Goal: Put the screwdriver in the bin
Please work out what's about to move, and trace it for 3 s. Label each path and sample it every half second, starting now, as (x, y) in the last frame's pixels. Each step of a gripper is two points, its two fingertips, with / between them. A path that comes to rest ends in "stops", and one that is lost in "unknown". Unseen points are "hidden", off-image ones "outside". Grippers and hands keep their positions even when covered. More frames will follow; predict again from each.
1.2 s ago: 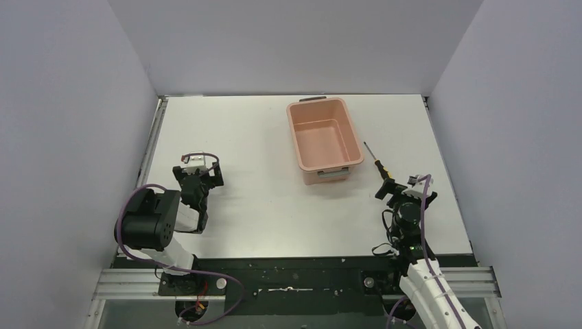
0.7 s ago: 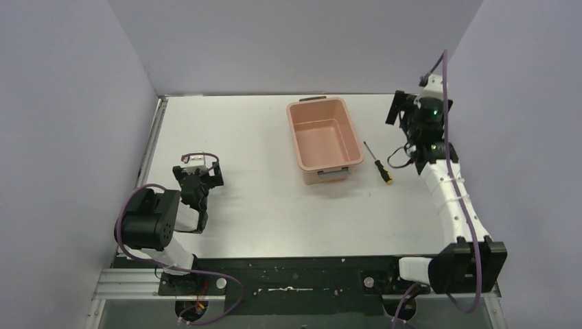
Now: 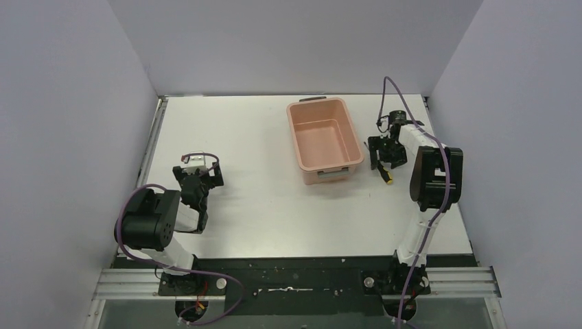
black and yellow screwdriver: (378, 163) (381, 152) (364, 127) (321, 135) hidden (315, 156) (315, 156)
right gripper: (374, 167)/(399, 164) (379, 155)/(385, 155) (362, 128)/(368, 128) (319, 144)/(324, 144) (317, 165)/(328, 163) (314, 141)/(344, 140) (354, 133)/(395, 134)

